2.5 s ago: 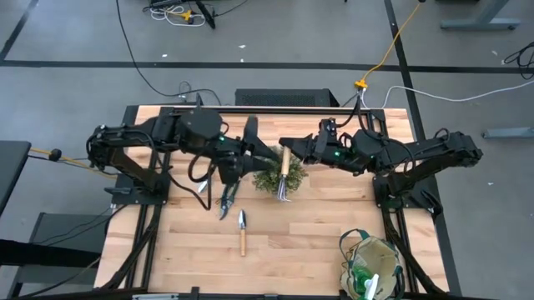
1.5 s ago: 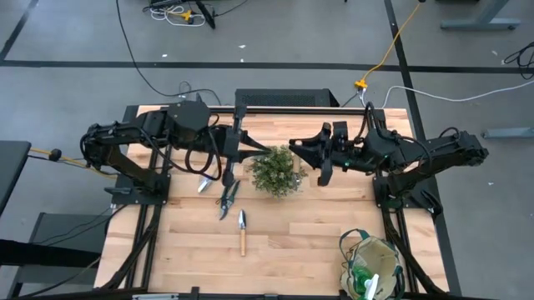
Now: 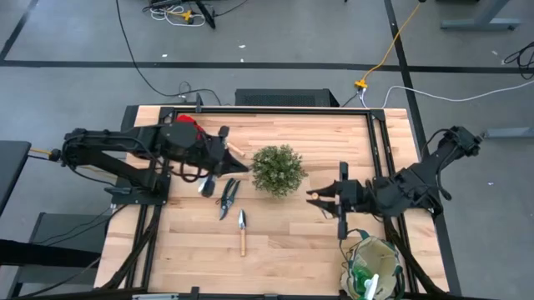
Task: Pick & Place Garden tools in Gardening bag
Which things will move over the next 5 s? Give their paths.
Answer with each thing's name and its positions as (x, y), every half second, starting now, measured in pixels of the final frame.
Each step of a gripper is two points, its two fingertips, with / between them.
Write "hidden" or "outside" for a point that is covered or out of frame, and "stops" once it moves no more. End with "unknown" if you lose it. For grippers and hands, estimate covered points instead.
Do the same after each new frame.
wooden-handled hand rake: (320, 207) (334, 222) (346, 238) (359, 257) (368, 268) (371, 265) (372, 262) (370, 261) (367, 259) hidden hidden
robot's left gripper: (248, 170)/(248, 170) (234, 167)/(234, 167) stops
robot's right gripper: (308, 201)/(308, 196) (320, 217)/(321, 212) (335, 234)/(334, 229) (351, 260)/(349, 254) (364, 279)/(361, 274) (372, 271)/(368, 266) (370, 268)/(366, 264) (370, 268)/(366, 265) (366, 266)/(362, 261) (364, 264)/(358, 257) (356, 255)/(350, 246)

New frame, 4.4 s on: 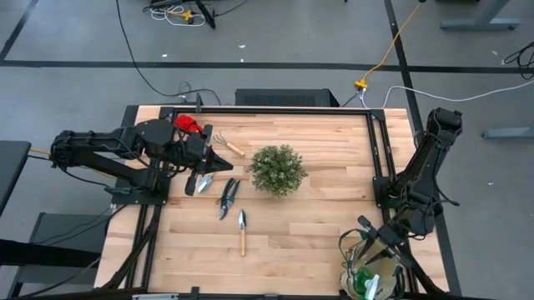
robot's left gripper: (233, 167)/(233, 168) (233, 167)/(233, 168) (236, 169)/(236, 169) (238, 170)/(238, 170) (238, 169)/(238, 171) (238, 176)/(235, 184) (248, 207)/(241, 217) (251, 224)/(244, 233) (247, 233)/(238, 241) (243, 233)/(235, 240) (243, 235)/(234, 242)
robot's right gripper: (365, 265)/(359, 258) (358, 258)/(352, 248) (345, 242)/(341, 234) (332, 223)/(330, 215) (327, 208)/(325, 199) (325, 202)/(324, 194) stops

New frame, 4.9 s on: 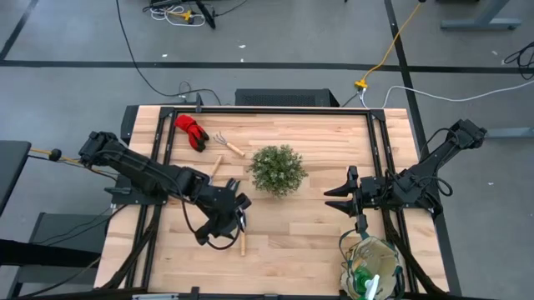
robot's left gripper: (243, 233)/(234, 240) (242, 244)/(233, 250) (243, 244)/(234, 250) (241, 247)/(232, 252) (239, 246)/(230, 251) (238, 246)/(229, 251) (234, 250)/(225, 255) (233, 249)/(224, 254) (234, 249)/(225, 253) (246, 239)/(237, 243) (248, 238)/(236, 242)

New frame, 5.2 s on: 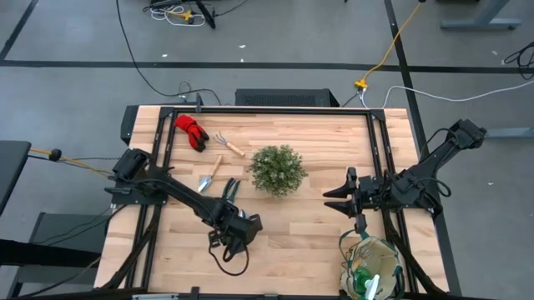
narrow wooden-handled trowel: (243, 232) (243, 232) (243, 232) (243, 232) hidden hidden hidden hidden hidden hidden (296, 204)
robot's left gripper: (249, 236)/(238, 241) (248, 236)/(237, 240) (246, 235)/(235, 238) (245, 234)/(235, 237) (242, 234)/(236, 236) (241, 235)/(236, 236) (241, 234)/(237, 235) (245, 236)/(241, 237) (265, 232)/(261, 234) (282, 220)/(279, 224) (295, 203)/(293, 208)
robot's right gripper: (324, 203)/(323, 195) (323, 204)/(322, 196) (323, 204)/(323, 196) (323, 204)/(323, 196) (323, 204)/(322, 196) (323, 204)/(322, 196) (323, 204)/(322, 196) (323, 204)/(322, 196) (324, 203)/(323, 194) (324, 198)/(324, 190) (326, 192)/(326, 183)

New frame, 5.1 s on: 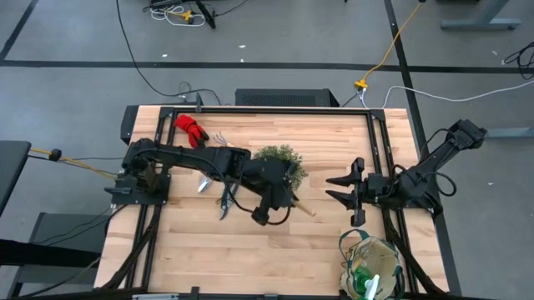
narrow wooden-handled trowel: (296, 204) (304, 192) (308, 187) (308, 187) (308, 187) (308, 188) (308, 189) (308, 190) (308, 194) (308, 198) (324, 219)
robot's left gripper: (297, 200)/(295, 205) (307, 191)/(306, 196) (312, 185)/(310, 190) (312, 185)/(310, 190) (312, 185)/(310, 190) (312, 186)/(310, 191) (312, 186)/(310, 191) (312, 185)/(310, 192) (313, 180)/(308, 194) (302, 170)/(298, 184) (293, 164)/(290, 178)
robot's right gripper: (326, 191)/(326, 181) (329, 189)/(331, 169) (329, 193)/(330, 173) (321, 195)/(321, 175) (319, 201)/(319, 180) (319, 198)/(318, 185) (319, 194)/(318, 188) (319, 194)/(318, 189) (319, 195)/(318, 190) (316, 200)/(315, 195) (325, 205)/(324, 199)

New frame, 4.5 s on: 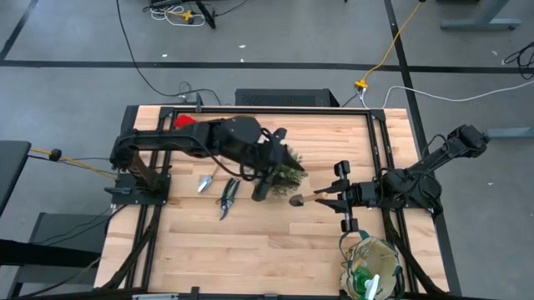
narrow wooden-handled trowel: (308, 198) (324, 219) (341, 239) (355, 254) (363, 256) (367, 254) (367, 255) (362, 259) (361, 259) hidden hidden
robot's left gripper: (302, 170)/(298, 184) (293, 164)/(290, 178) stops
robot's right gripper: (316, 200)/(315, 195) (325, 205)/(324, 199) (340, 238)/(337, 233) (360, 258)/(355, 254) (372, 252)/(368, 249) (374, 252)/(369, 248) (371, 255)/(367, 253) (366, 259)/(362, 257) (366, 260)/(362, 257) (368, 260)/(358, 253) (363, 259)/(352, 250)

